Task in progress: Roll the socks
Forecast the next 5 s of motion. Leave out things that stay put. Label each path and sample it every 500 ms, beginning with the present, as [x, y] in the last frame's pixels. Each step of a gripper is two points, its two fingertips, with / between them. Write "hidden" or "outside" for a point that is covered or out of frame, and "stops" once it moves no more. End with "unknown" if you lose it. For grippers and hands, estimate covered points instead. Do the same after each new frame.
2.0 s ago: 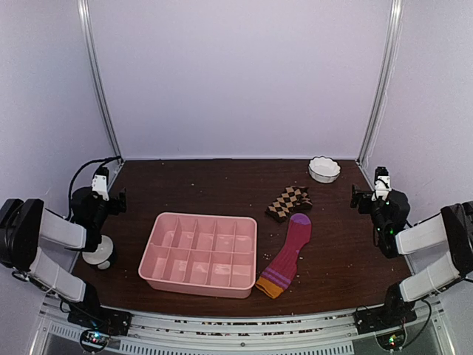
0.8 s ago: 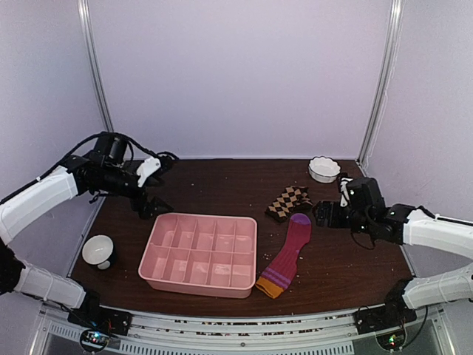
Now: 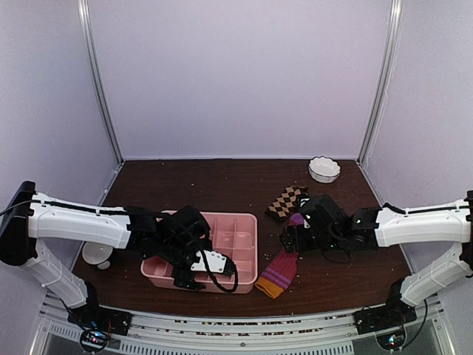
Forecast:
pink divided tray: [200, 251] [202, 219] [196, 207] stops
magenta sock with orange cuff: [286, 257] [286, 257] [286, 257] [281, 256] [278, 257] [277, 260] [277, 261] [277, 261] [275, 260] [265, 259] [245, 250]
left gripper: [205, 287]/[205, 277] [205, 258]/[205, 251] [197, 237]/[197, 231] [197, 264]/[202, 248] [208, 284]/[216, 265] [230, 289]/[239, 273] [244, 291]/[251, 280] [247, 290]/[250, 284] [243, 288]/[245, 284] [236, 289]/[239, 284] [228, 283]/[230, 279]
right gripper: [287, 252]/[281, 236] [291, 257]/[285, 241] [272, 297]/[263, 280] [261, 296]/[253, 280] [258, 297]/[250, 282] [259, 298]/[251, 286] [260, 298]/[252, 287] [267, 289]/[259, 278] [285, 260]/[276, 249] [278, 245]/[275, 236] [249, 232]/[246, 224]

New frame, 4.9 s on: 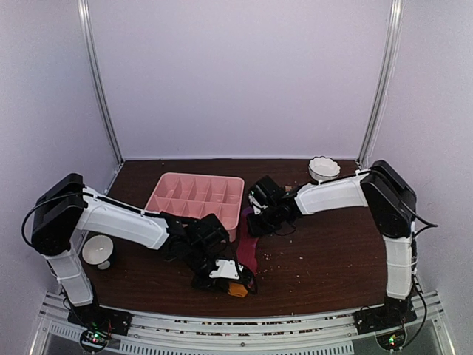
magenta sock with orange cuff: [246, 253] [242, 243] [250, 248] [250, 252] [247, 254] [247, 243] [248, 237] [242, 249] [240, 255] [244, 255] [248, 254]
left gripper: [228, 289]/[231, 285] [225, 266]/[228, 263] [233, 280]/[234, 275] [232, 284]/[234, 280] [229, 277]/[232, 274] [229, 254]/[232, 251] [231, 239]/[234, 237] [217, 259]/[220, 256] [212, 273]/[215, 271] [218, 276]/[221, 274] [224, 279]/[227, 276]
right gripper: [251, 234]/[248, 225] [243, 228]/[240, 220] [258, 227]/[253, 216] [279, 278]/[267, 261] [259, 248]/[253, 236] [251, 238]/[247, 230] [251, 241]/[248, 233] [255, 239]/[252, 230] [258, 239]/[255, 229] [260, 241]/[257, 231] [262, 243]/[259, 232]

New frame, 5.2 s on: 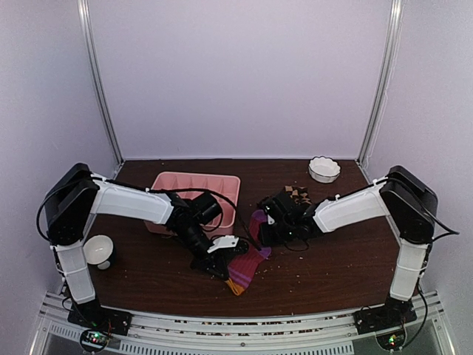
left gripper: [226, 280]/[229, 277] [232, 282]/[234, 279] [234, 283]/[236, 280] [234, 284]/[236, 281] [234, 285]/[236, 282] [230, 285]/[234, 279] [224, 284]/[229, 273] [225, 290]/[232, 272] [230, 287]/[237, 277] [233, 288]/[238, 280] [236, 287]/[240, 281]
right gripper: [262, 243]/[259, 232] [278, 247]/[273, 230] [284, 264]/[274, 245] [264, 305]/[244, 285] [259, 316]/[242, 295] [256, 304]/[245, 288] [249, 284]/[242, 277] [249, 284]/[243, 278] [250, 286]/[244, 280] [251, 286]/[246, 280] [256, 286]/[250, 277]

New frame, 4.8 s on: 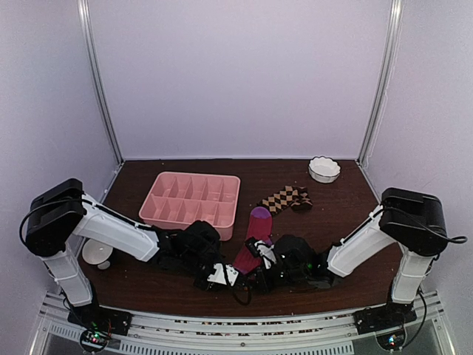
magenta sock with orange cuff: [254, 247] [256, 247] [256, 248] [256, 252] [256, 256] [256, 257] [256, 257] [256, 258] [258, 254] stops
left gripper: [235, 288]/[239, 281] [239, 286]/[241, 281] [237, 285]/[239, 282] [240, 291]/[242, 287] [239, 296]/[242, 293] [236, 298]/[239, 294] [229, 297]/[236, 290] [222, 296]/[232, 287] [214, 299]/[226, 283] [226, 293]/[237, 278] [230, 291]/[241, 278]
right gripper: [251, 286]/[246, 280] [263, 285]/[257, 274] [298, 260]/[291, 238] [293, 297]/[277, 272] [280, 318]/[259, 299] [271, 323]/[254, 305] [266, 323]/[251, 303] [261, 322]/[248, 302] [254, 300]/[247, 292] [250, 296]/[245, 290] [249, 296]/[244, 291]

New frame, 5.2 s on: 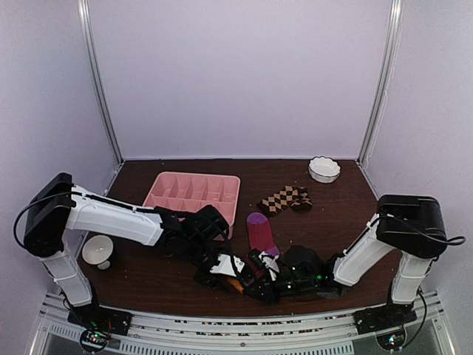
left gripper: [231, 291]/[241, 278] [236, 293]/[243, 281] [239, 290]/[243, 284] [242, 290]/[245, 286] [244, 294]/[247, 291] [245, 293]/[248, 290] [244, 290]/[247, 288] [243, 288]/[246, 286] [238, 287]/[245, 283] [230, 289]/[242, 279] [231, 289]/[241, 276]
right gripper: [249, 296]/[244, 291] [249, 296]/[244, 291] [257, 296]/[251, 290] [271, 302]/[262, 289] [284, 309]/[270, 286] [288, 315]/[271, 294] [282, 322]/[261, 305] [273, 317]/[254, 302] [272, 315]/[252, 295] [265, 305]/[250, 289] [256, 294]/[250, 288]

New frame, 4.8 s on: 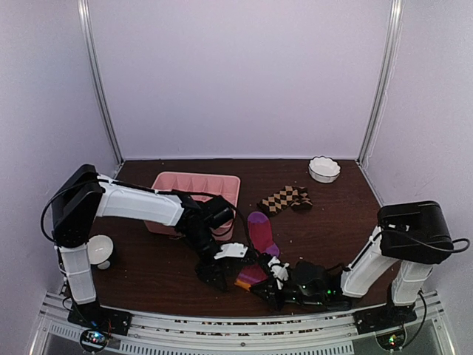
left gripper: [225, 291]/[236, 277] [238, 287]/[247, 274] [242, 288]/[247, 281] [244, 288]/[246, 283] [243, 286]/[246, 282] [242, 285]/[245, 282] [242, 285]/[245, 281] [240, 284]/[244, 280] [231, 283]/[241, 275] [222, 287]/[233, 271] [229, 286]/[239, 274]
right gripper: [256, 294]/[250, 288] [256, 294]/[251, 288] [258, 294]/[252, 287] [273, 300]/[264, 291] [298, 306]/[277, 274] [290, 318]/[269, 298] [281, 317]/[258, 302] [278, 312]/[254, 296] [269, 300]/[246, 282] [253, 288]/[246, 282] [253, 287]/[247, 281]

